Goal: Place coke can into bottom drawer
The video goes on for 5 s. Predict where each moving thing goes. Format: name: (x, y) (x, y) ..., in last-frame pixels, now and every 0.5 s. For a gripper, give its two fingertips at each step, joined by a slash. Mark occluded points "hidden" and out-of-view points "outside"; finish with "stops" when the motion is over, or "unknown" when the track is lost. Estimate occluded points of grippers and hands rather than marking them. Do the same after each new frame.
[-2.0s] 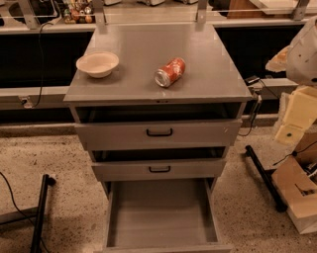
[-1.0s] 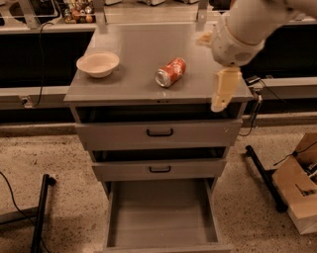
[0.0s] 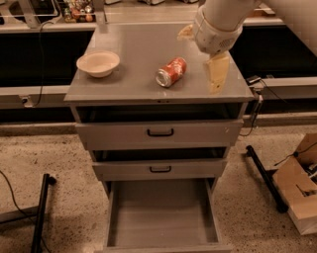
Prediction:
red coke can: (170, 72) (170, 72) (170, 72) (170, 72) (170, 72) (172, 73) (178, 74) (181, 66) (186, 49) (207, 45) (208, 53)
robot gripper with yellow fingers: (178, 38)/(214, 94) (162, 43)/(207, 82) (152, 44)/(202, 72) (153, 50)/(204, 75) (154, 58)/(204, 81) (157, 64)/(199, 84) (164, 71)/(189, 86) (168, 63)/(188, 80) (173, 43)/(189, 64) (193, 39)/(205, 62) (195, 46)/(205, 70)

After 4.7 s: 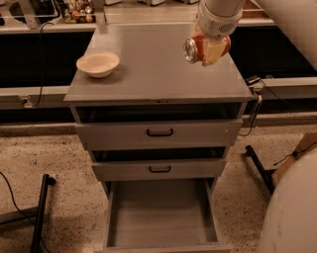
red coke can: (207, 48) (208, 55) (206, 69) (201, 92) (195, 117) (198, 137) (199, 150) (202, 162) (209, 176) (209, 185) (211, 186)
robot gripper with yellow fingers: (193, 42)/(205, 66) (196, 49)/(205, 72) (195, 62)/(203, 86) (190, 84)/(197, 109) (184, 107)/(192, 133) (189, 129)/(194, 151) (191, 143)/(195, 163) (194, 156)/(197, 175) (201, 170)/(204, 188) (202, 179)/(205, 195) (204, 179)/(207, 196)

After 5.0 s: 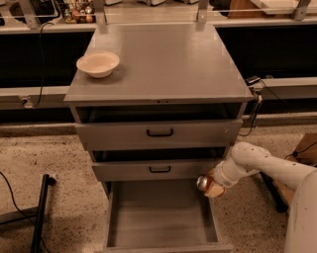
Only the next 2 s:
red coke can: (211, 186) (200, 196) (190, 206) (186, 212) (184, 217)
robot gripper with yellow fingers: (204, 179)/(207, 196) (194, 189)/(197, 206) (185, 199)/(187, 216) (181, 205)/(184, 223) (179, 210)/(182, 227)

